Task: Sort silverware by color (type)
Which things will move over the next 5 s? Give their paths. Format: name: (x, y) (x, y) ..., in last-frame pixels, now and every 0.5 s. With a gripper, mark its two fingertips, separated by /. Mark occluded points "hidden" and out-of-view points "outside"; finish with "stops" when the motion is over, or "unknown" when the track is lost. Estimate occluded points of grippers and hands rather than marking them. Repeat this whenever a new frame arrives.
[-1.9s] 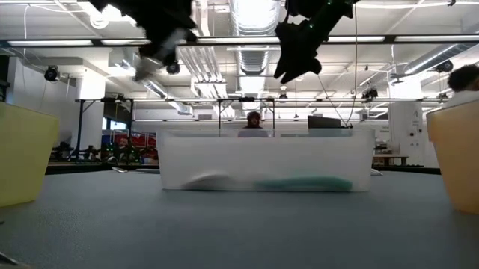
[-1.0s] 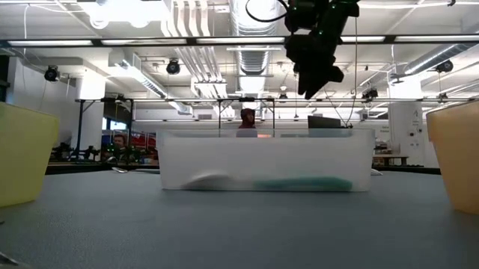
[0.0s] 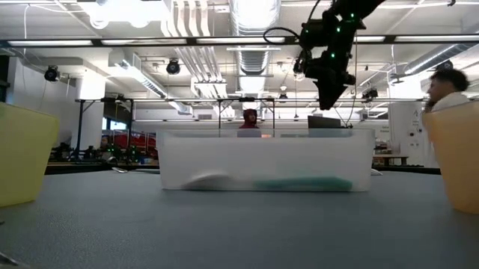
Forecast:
teal-handled spoon: (350, 172) (350, 172) (350, 172) (350, 172) hidden (281, 115) (262, 105) (249, 98) (245, 96) (246, 96) (259, 82)
robot's left gripper: outside (100, 69)/(108, 68) (136, 84)/(146, 85) (160, 88)/(170, 88) (182, 91)/(191, 90) (227, 98)/(231, 94) (225, 90)/(232, 82) (227, 85)/(235, 75) (228, 81)/(233, 76) (232, 80)/(233, 78) (246, 68)/(247, 65)
robot's right gripper: (323, 108)/(328, 107) (345, 154)/(349, 154) (336, 169)/(340, 169) (332, 176)/(335, 176) (317, 162)/(318, 162) (282, 122)/(284, 123) (246, 96)/(247, 97) (240, 92)/(241, 93) (234, 84)/(235, 85) (236, 83)/(239, 87) (265, 66)/(269, 71)

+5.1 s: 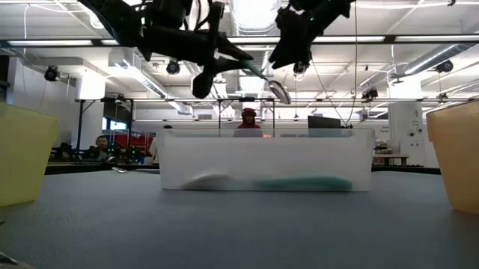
teal-handled spoon: (263, 78) (235, 89) (244, 124) (261, 165) (268, 182) stops
robot's left gripper: (250, 64)/(250, 61) (238, 66)/(238, 62) (228, 85)/(228, 79) (250, 78)/(251, 65) (259, 104)/(258, 97) (246, 120)/(247, 112) (229, 122)/(231, 115) (217, 121)/(219, 115) (206, 121)/(210, 114) (209, 118)/(214, 111) (216, 113)/(221, 104)
robot's right gripper: (269, 62)/(272, 68) (277, 64)/(281, 71) (298, 76)/(303, 82) (304, 82)/(308, 86) (307, 94)/(310, 97) (286, 143)/(289, 143) (273, 163)/(277, 162) (273, 173)/(277, 172) (273, 172)/(276, 172) (278, 166)/(278, 166) (267, 117)/(268, 117)

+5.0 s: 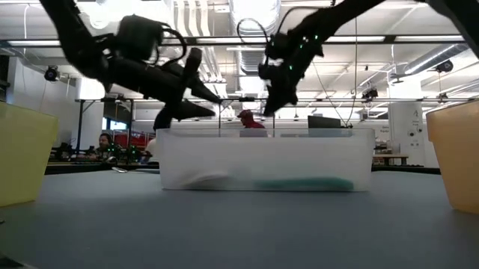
slim dark-handled utensil: (265, 114) (234, 82) (223, 71) (222, 71) (222, 72) hidden hidden hidden hidden hidden hidden
robot's left gripper: (216, 113)/(221, 104) (214, 79)/(219, 71) (214, 70)/(220, 62) (219, 65)/(219, 64) (217, 66)/(218, 65) (163, 51)/(162, 49) outside outside outside (90, 23)/(90, 13) (95, 87)/(97, 84)
robot's right gripper: (267, 117)/(268, 117) (233, 82)/(234, 83) (225, 71)/(226, 72) (225, 72)/(226, 73) (252, 69)/(254, 74) (270, 52)/(273, 57) (273, 62)/(278, 68) (267, 80)/(272, 85) (211, 68)/(217, 75) (184, 101)/(190, 106) (212, 108)/(218, 110)

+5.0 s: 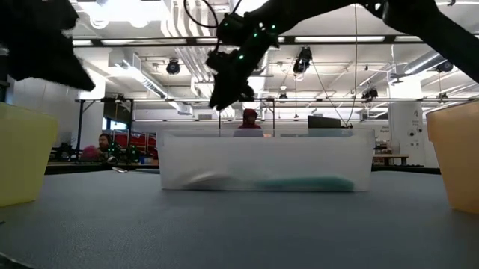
teal-handled fork: (142, 170) (142, 170) (142, 170) (142, 170) (142, 170) (142, 170) (142, 170) (142, 170) (141, 171) (137, 168) (132, 145)
yellow plastic bin: (25, 153) (25, 153) (25, 153) (27, 153) (29, 153) (30, 153) (32, 153) (36, 153) (38, 153) (34, 153) (31, 153)
robot's left gripper: (95, 87)/(97, 84) (121, 117)/(123, 116) (138, 136)/(140, 135) (139, 151)/(140, 151) (141, 161)/(140, 162) (140, 163)/(138, 165) (153, 154)/(152, 155) (162, 162)/(161, 163) (157, 172)/(156, 174) (158, 173)/(158, 173) (172, 144)/(173, 144)
robot's right gripper: (212, 108)/(218, 110) (249, 94)/(254, 96) (258, 89)/(262, 91) (264, 93)/(268, 94) (268, 96)/(272, 97) (269, 105)/(273, 105) (273, 120)/(277, 119) (277, 122)/(281, 121) stops

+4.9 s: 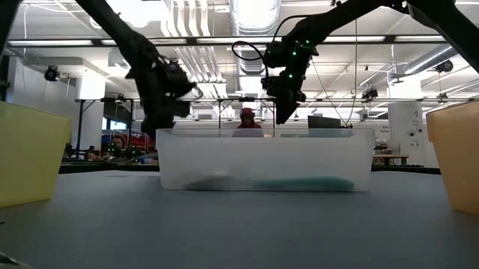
teal-handled fork: (142, 157) (89, 97) (46, 49) hidden hidden hidden hidden hidden hidden hidden hidden
all-metal silver utensil: (9, 260) (9, 260) (9, 260) (9, 260) (9, 260) (9, 260) (9, 260) (9, 260) (9, 260) (9, 260) (56, 247)
robot's left gripper: (168, 155)/(168, 155) (161, 100)/(161, 99) (59, 33)/(57, 29) outside outside outside outside outside outside outside outside
robot's right gripper: (280, 122)/(284, 122) (286, 124)/(290, 124) (283, 105)/(288, 106) (276, 54)/(278, 60) (286, 53)/(287, 63) (279, 15)/(280, 36) outside outside/(201, 46) outside/(66, 52) outside/(81, 182) (40, 225)/(128, 229)

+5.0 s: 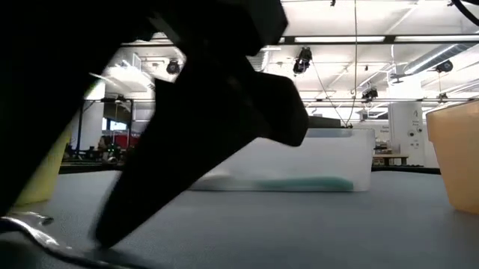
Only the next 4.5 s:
all-metal silver utensil: (56, 247) (190, 238) (290, 120) hidden hidden hidden hidden hidden hidden hidden
robot's left gripper: outside outside outside outside (22, 15)/outside (111, 29)/(112, 26) (122, 34)/(126, 32) (123, 26)/(127, 22) (112, 31)/(116, 27) (108, 42)/(113, 38)
robot's right gripper: (40, 225)/(128, 229) (155, 233)/(176, 231) (190, 157)/(191, 157) outside outside outside outside outside (423, 80)/(418, 92) (388, 134)/(387, 142)

